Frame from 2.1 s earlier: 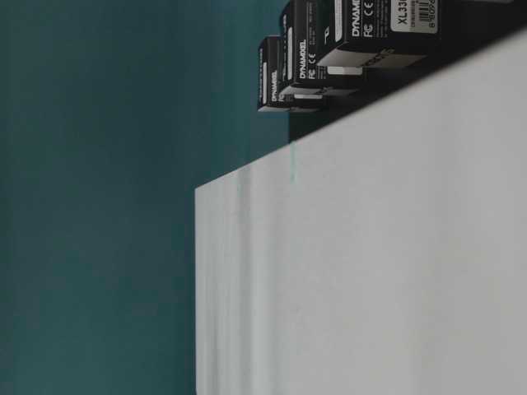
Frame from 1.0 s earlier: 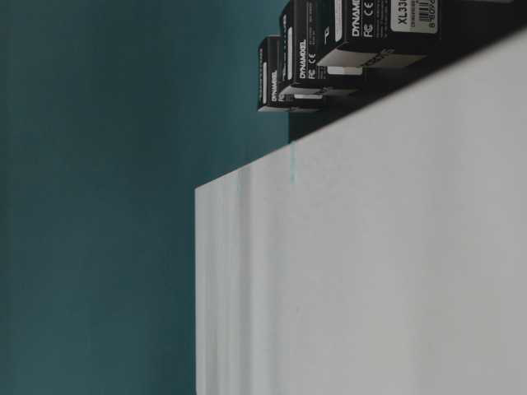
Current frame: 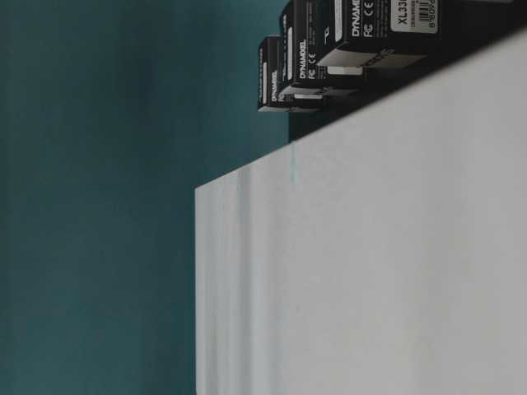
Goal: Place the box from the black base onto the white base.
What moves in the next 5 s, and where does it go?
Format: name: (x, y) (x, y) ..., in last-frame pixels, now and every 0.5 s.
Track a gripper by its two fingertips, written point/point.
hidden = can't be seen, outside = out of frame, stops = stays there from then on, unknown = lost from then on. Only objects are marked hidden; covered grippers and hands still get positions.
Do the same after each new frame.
black Dynamixel box: (291, 74) (291, 74) (291, 74) (291, 74) (291, 74) (291, 74) (291, 74) (281, 74) (220, 83) (148, 134) (138, 192)
black robot gripper: outside (243, 0)/(231, 0) (276, 0)/(261, 18) (294, 20)/(276, 35) (299, 42)/(282, 57) (301, 62)/(285, 76) (304, 68)/(289, 81) (296, 68)/(287, 78) (233, 75)/(227, 85) (158, 128)/(157, 134) (148, 188)/(148, 189)

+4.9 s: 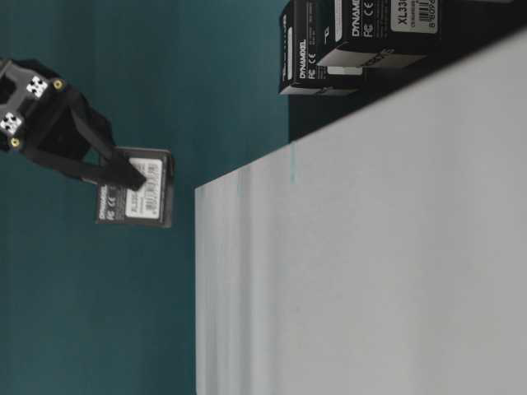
black Dynamixel box: (135, 187) (151, 211) (166, 219) (170, 221) stops
black robot gripper: (145, 183)/(145, 184) (162, 207)/(161, 207) (179, 215)/(176, 214) (183, 219)/(179, 217) (177, 222)/(173, 219) (159, 223)/(156, 219) (109, 192)/(114, 190) (104, 124)/(112, 126) (105, 100)/(114, 104) (107, 76)/(115, 82) (108, 52)/(117, 60)

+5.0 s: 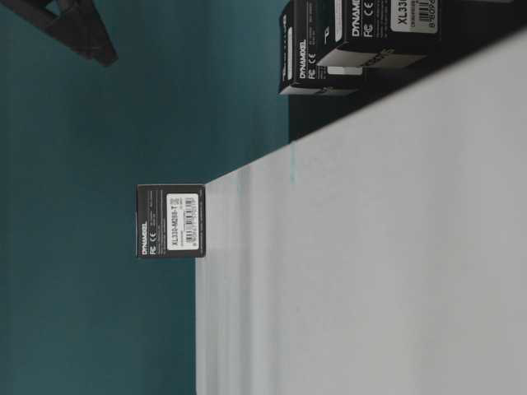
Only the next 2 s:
black robot gripper: (108, 52)/(117, 60) (109, 51)/(118, 59) (110, 51)/(118, 58) (112, 47)/(119, 54) (113, 42)/(120, 49)

